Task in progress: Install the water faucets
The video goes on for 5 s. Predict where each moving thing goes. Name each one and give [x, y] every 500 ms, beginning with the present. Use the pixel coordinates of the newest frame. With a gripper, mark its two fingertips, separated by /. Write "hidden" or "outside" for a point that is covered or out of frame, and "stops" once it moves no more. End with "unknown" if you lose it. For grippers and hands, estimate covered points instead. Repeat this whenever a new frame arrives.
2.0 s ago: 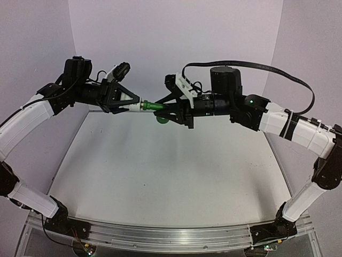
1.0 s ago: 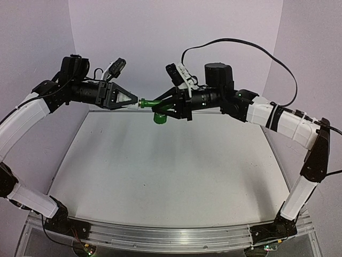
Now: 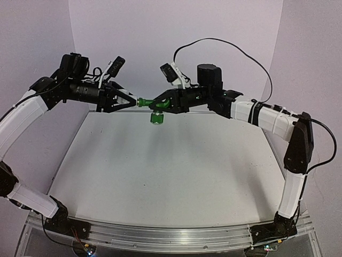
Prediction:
green faucet: [155, 107] [155, 108] [153, 106] [153, 103] [154, 108] [155, 115] [154, 109] [153, 103] [158, 100] [165, 112] [165, 113]
white elbow pipe fitting: [126, 99] [125, 100] [123, 100] [124, 100] [126, 106] [127, 114] [127, 112] [127, 110] [131, 109] [134, 117] [134, 118]
left gripper: [136, 102]/[134, 97] [134, 108]/[134, 96] [133, 109]/[132, 95] [134, 108]/[132, 93] [136, 113]/[134, 99] [138, 119]/[136, 107] [138, 116]/[135, 106] [138, 113]/[134, 105] [141, 106]/[137, 110] [145, 113]/[137, 125] [144, 113]/[136, 125]
right gripper: [149, 106]/[152, 101] [147, 107]/[151, 102] [145, 106]/[149, 101] [146, 99]/[146, 102] [147, 101]/[147, 109] [152, 107]/[152, 116] [170, 103]/[169, 112] [188, 99]/[187, 108] [176, 122]/[180, 95] [177, 126]/[179, 94] [175, 129]/[176, 95]

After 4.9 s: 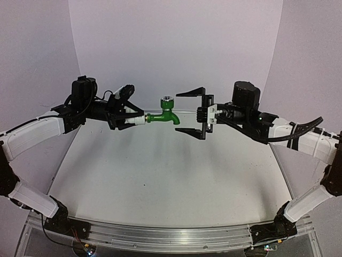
green faucet: [165, 112] [166, 114] [166, 111] [165, 111] [163, 108] [161, 105] [156, 97] [151, 89] [153, 93] [153, 89] [150, 97]
white elbow pipe fitting: [134, 117] [134, 118] [134, 116] [134, 116] [133, 114] [132, 111] [129, 103] [126, 95] [130, 94] [125, 89] [116, 95]
left gripper: [144, 113]/[136, 125] [144, 114]/[136, 125] [144, 111]/[136, 124] [143, 112]/[135, 123] [143, 110]/[135, 121] [141, 109]/[134, 116] [137, 104]/[134, 101] [133, 99]/[134, 87] [138, 99]/[137, 87] [135, 90]/[130, 86] [126, 98]/[124, 90]
right gripper: [175, 129]/[176, 95] [176, 131]/[177, 98] [175, 134]/[176, 106] [170, 118]/[171, 98] [160, 114]/[164, 107] [157, 107]/[160, 105] [151, 96]/[153, 100] [149, 85]/[148, 95] [185, 83]/[185, 102] [182, 109]/[186, 96] [165, 105]/[165, 98]

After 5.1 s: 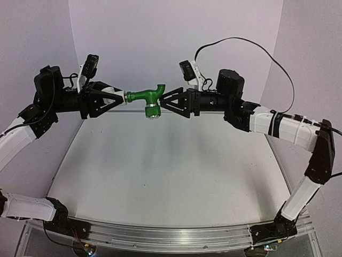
green faucet: [150, 100] [151, 104] [153, 104] [159, 109] [168, 111] [171, 90] [170, 89] [167, 78] [164, 87] [169, 99] [170, 96]
white elbow pipe fitting: [113, 96] [115, 100] [118, 101] [125, 104] [138, 104] [140, 86] [141, 87] [140, 81] [135, 93] [140, 102] [141, 100]
left gripper: [123, 100]/[122, 90] [125, 104]/[125, 95] [128, 105]/[128, 96] [135, 110]/[136, 100] [147, 112]/[149, 100] [151, 91]/[152, 77] [151, 90]/[150, 79] [150, 86]/[147, 75] [143, 95]/[139, 88] [149, 104]/[145, 97] [150, 104]/[149, 94]
right gripper: [160, 103]/[159, 98] [153, 107]/[155, 104] [148, 107]/[152, 105] [154, 112]/[158, 110] [163, 115]/[166, 111] [166, 90]/[170, 92] [170, 86]/[176, 96] [200, 90]/[208, 84] [182, 114]/[186, 94] [169, 109]/[175, 91] [165, 103]/[170, 94]

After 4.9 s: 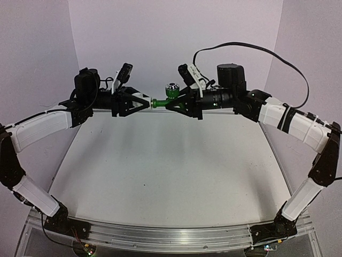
green faucet: [170, 99] [172, 89] [169, 84] [165, 77] [163, 85] [166, 91] [166, 89] [162, 83] [159, 79] [155, 80] [157, 67]
white elbow pipe fitting: [141, 101] [141, 95] [139, 89] [136, 81] [130, 86] [133, 90] [134, 87] [130, 79] [128, 76] [125, 78] [129, 71]
left gripper: [150, 105]/[149, 97] [152, 101]/[152, 87] [150, 94]/[149, 81] [147, 86]/[145, 74] [138, 84]/[134, 81] [141, 89]/[132, 96] [142, 87]/[133, 92] [141, 83]/[137, 75] [139, 81]/[138, 66] [136, 84]/[135, 70] [140, 76]/[136, 66]
right gripper: [165, 107]/[171, 95] [165, 95]/[169, 91] [161, 88]/[166, 86] [185, 88]/[192, 74] [171, 99]/[174, 78] [162, 94]/[164, 80] [159, 90]/[161, 83] [156, 79]/[157, 79] [153, 72]/[155, 79] [167, 68]/[174, 75] [187, 78]/[193, 66]

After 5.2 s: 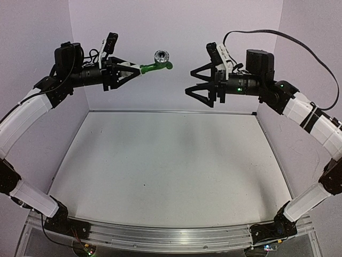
green faucet: [159, 63] [168, 72] [177, 82] [178, 84] [176, 84] [157, 72] [158, 89] [166, 105] [165, 102] [163, 97] [162, 88]
white elbow pipe fitting: [130, 70] [140, 77] [149, 84] [149, 88] [146, 92] [129, 79] [129, 88] [134, 99] [133, 98] [131, 92] [130, 85]
left gripper: [141, 72]/[137, 65] [149, 79]/[146, 72] [158, 86]/[154, 80] [158, 92]/[158, 83] [155, 95]/[156, 83] [140, 82]/[138, 72] [138, 90]/[133, 82] [142, 100]/[137, 92] [141, 98]/[136, 92] [141, 96]/[139, 86] [140, 91]/[141, 77]
right gripper: [185, 91]/[190, 73] [178, 87]/[182, 74] [171, 83]/[174, 75] [167, 79]/[170, 76] [164, 76]/[167, 78] [178, 75]/[185, 70] [183, 90]/[188, 73] [179, 106]/[180, 84] [167, 106]/[168, 90] [158, 97]/[160, 94] [157, 84]/[158, 88]

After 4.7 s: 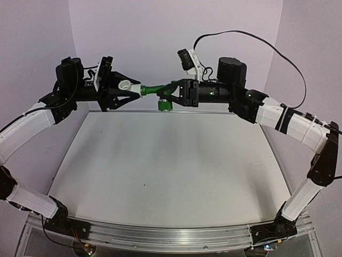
green faucet: [162, 95] [162, 84] [162, 72] [165, 76] [168, 89] [169, 93] [163, 99] [164, 86] [192, 90] [227, 116] [234, 132]
white elbow pipe fitting: [130, 88] [130, 82] [128, 69] [131, 74] [137, 88] [139, 94] [132, 101] [133, 92] [170, 87] [216, 114] [224, 126]
left gripper: [140, 96]/[141, 82] [140, 87]/[140, 74] [140, 76]/[138, 61] [143, 80]/[139, 70] [147, 90]/[143, 87] [148, 95]/[144, 92] [142, 108]/[141, 97] [138, 110]/[140, 90] [148, 118]/[149, 97] [145, 119]/[141, 103] [139, 106]/[135, 100]
right gripper: [157, 93]/[160, 96] [157, 78]/[157, 83] [179, 68]/[182, 70] [178, 78]/[182, 74] [164, 97]/[167, 86] [158, 97]/[161, 90] [151, 96]/[154, 95] [154, 82]/[153, 86] [184, 83]/[187, 89] [221, 111]/[224, 115] [231, 127]/[233, 131]

